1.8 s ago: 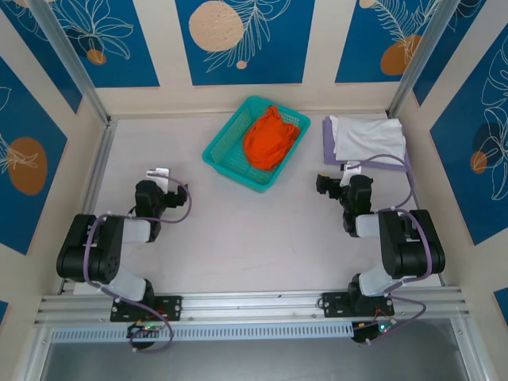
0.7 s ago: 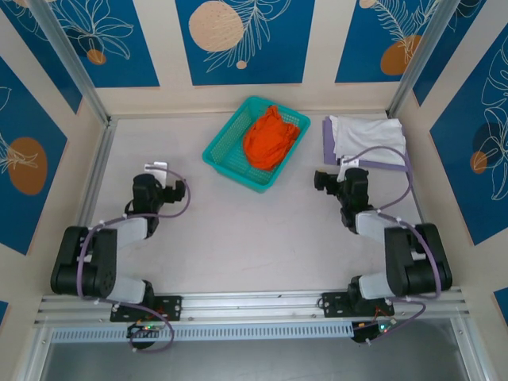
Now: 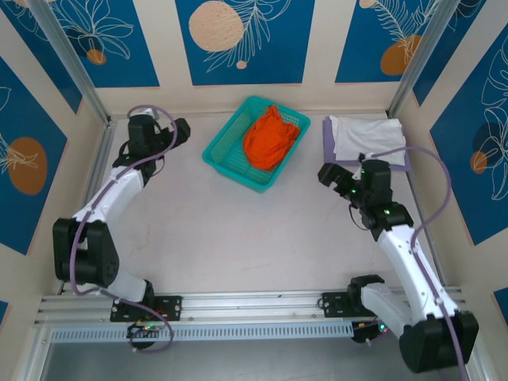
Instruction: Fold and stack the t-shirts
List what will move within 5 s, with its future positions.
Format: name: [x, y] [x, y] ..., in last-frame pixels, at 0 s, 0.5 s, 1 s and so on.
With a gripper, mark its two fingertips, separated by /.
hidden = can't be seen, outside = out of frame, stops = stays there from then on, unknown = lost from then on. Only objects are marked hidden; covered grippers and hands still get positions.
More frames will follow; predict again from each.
orange t-shirt: [270, 140] [270, 140] [269, 140] [269, 141] [256, 137] [292, 150] [321, 179] [321, 209] [313, 214] [302, 211] [296, 208]
teal plastic basket: [256, 144] [256, 144] [256, 144] [256, 144] [256, 144] [256, 144] [252, 142] [245, 140] [183, 133] [142, 131] [129, 131]
robot's left gripper: [161, 137]/[184, 125] [236, 142]/[259, 139] [207, 153]/[235, 149] [189, 182]/[216, 172] [193, 179]/[216, 168] [197, 172]/[218, 161] [209, 169]/[222, 160] [208, 164]/[210, 161] [139, 171]/[139, 168] [109, 168]/[110, 165] [96, 168]/[96, 164]
robot's right gripper: [325, 169]/[348, 182] [294, 201]/[311, 208] [263, 141]/[285, 150] [252, 148]/[271, 154] [250, 138]/[251, 138] [312, 89]/[313, 90] [332, 168]/[332, 168] [323, 181]/[323, 181] [303, 184]/[303, 184] [290, 174]/[291, 174] [285, 172]/[285, 172]

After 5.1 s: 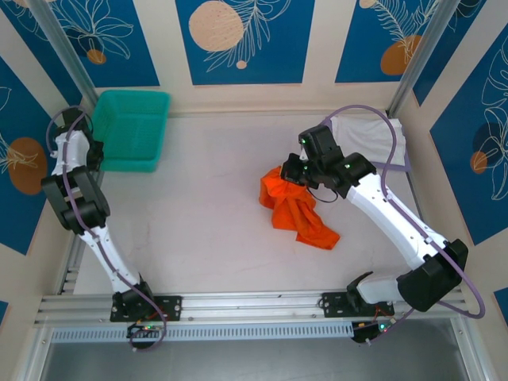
orange t-shirt: [295, 207] [294, 207] [251, 167] [246, 163] [258, 175] [257, 175] [253, 171] [260, 156] [265, 158] [258, 162] [264, 162]
robot's left gripper: [95, 168]/[96, 165] [87, 183]/[94, 159] [132, 127]/[157, 107] [167, 174]/[197, 168] [197, 193]/[222, 189] [203, 189]/[210, 187] [203, 174]/[203, 174] [197, 117]/[197, 117] [190, 108]/[190, 108] [194, 78]/[194, 78] [209, 56]/[209, 56]
robot's right gripper: [284, 172]/[285, 172] [283, 172]/[284, 172] [260, 133]/[260, 133] [289, 152]/[300, 162] [292, 185]/[308, 197] [287, 196]/[296, 202] [291, 182]/[291, 182] [300, 138]/[300, 138] [318, 138]/[318, 138] [310, 114]/[311, 115] [312, 76]/[312, 77]

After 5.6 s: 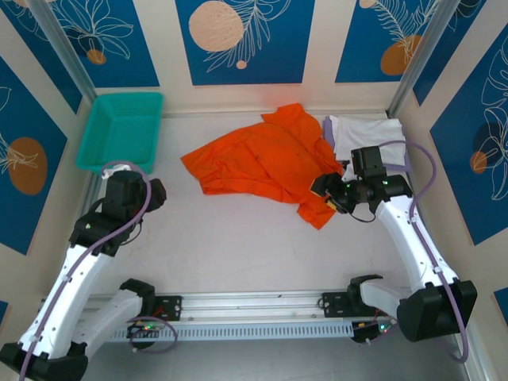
orange t-shirt: [271, 163] [271, 163] [271, 163] [271, 163] [271, 163] [268, 164] [260, 180] [252, 196] [248, 202] [246, 203] [243, 204]
robot's left gripper: [134, 195]/[157, 186] [185, 197]/[200, 190] [201, 191]/[215, 179] [203, 184]/[212, 176] [207, 176]/[207, 176] [192, 182]/[192, 182] [154, 225]/[164, 220] [178, 191]/[191, 186] [191, 179]/[204, 177] [181, 179]/[192, 178] [179, 180]/[192, 178]
robot's right gripper: [313, 190]/[325, 200] [313, 212]/[320, 218] [316, 219]/[324, 226] [318, 228]/[323, 233] [319, 227]/[320, 227] [326, 213]/[326, 213] [339, 237]/[343, 241] [333, 204]/[337, 208] [312, 173]/[314, 175] [322, 178]/[324, 180] [327, 167]/[332, 173]

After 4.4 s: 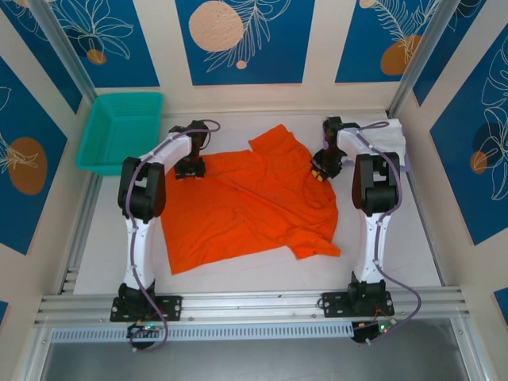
robot's left gripper: [183, 179]/[194, 178] [179, 180]/[190, 179] [186, 178]/[202, 176] [185, 180]/[201, 178] [181, 178]/[196, 176] [180, 177]/[197, 175] [185, 185]/[208, 183] [168, 258]/[186, 252] [174, 269]/[183, 263] [174, 277]/[182, 271] [178, 273]/[181, 271]
robot's right gripper: [317, 177]/[320, 179] [328, 174]/[333, 181] [298, 145]/[311, 154] [299, 152]/[299, 152] [295, 125]/[295, 125] [304, 138]/[315, 142] [332, 191]/[345, 203] [330, 239]/[342, 251] [329, 236]/[338, 247] stops

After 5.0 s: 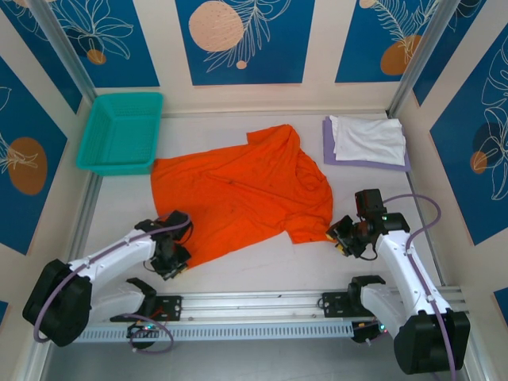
orange t-shirt: [244, 196] [244, 196] [244, 195] [244, 191] [246, 187] stops
robot's left gripper: [179, 272]/[180, 271] [179, 268]/[179, 268] [178, 256]/[178, 256] [177, 228]/[177, 228] [170, 221]/[170, 221] [170, 205]/[170, 205] [171, 206]/[171, 206] [173, 207]/[173, 207] stops
robot's right gripper: [330, 236]/[337, 245] [332, 237]/[341, 247] [334, 236]/[334, 236] [332, 198]/[332, 199] [307, 220]/[309, 221] [324, 223]/[335, 232] [316, 239]/[324, 248] [312, 245]/[320, 252] [314, 247]/[318, 250] [313, 242]/[317, 246] [315, 240]/[315, 241]

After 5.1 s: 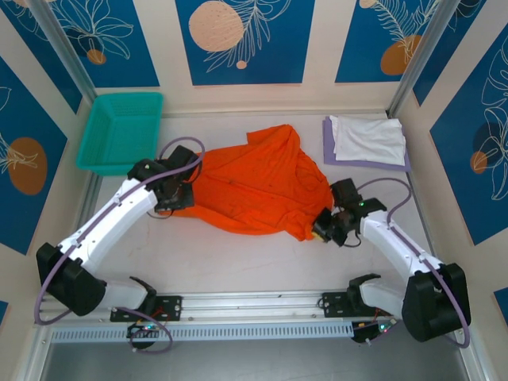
orange t-shirt: [249, 187] [252, 159] [255, 160] [254, 114] [256, 141] [259, 187] [256, 207] [255, 203] [256, 199] stops
robot's left gripper: [176, 202]/[176, 202] [172, 147]/[172, 147] [198, 117]/[198, 117] [158, 82]/[158, 82] [155, 230]/[164, 226] [181, 210]/[196, 205] [174, 225]/[189, 225] [174, 193]/[187, 194] [178, 165]/[193, 167] [174, 198]/[191, 197] [164, 232]/[180, 228]
robot's right gripper: [315, 233]/[316, 234] [336, 169]/[336, 169] [341, 125]/[342, 125] [370, 89]/[370, 89] [325, 224]/[335, 240] [323, 203]/[336, 218] [298, 220]/[315, 234] [273, 235]/[291, 252] [277, 210]/[296, 228] [319, 184]/[328, 194] [314, 180]/[321, 187]

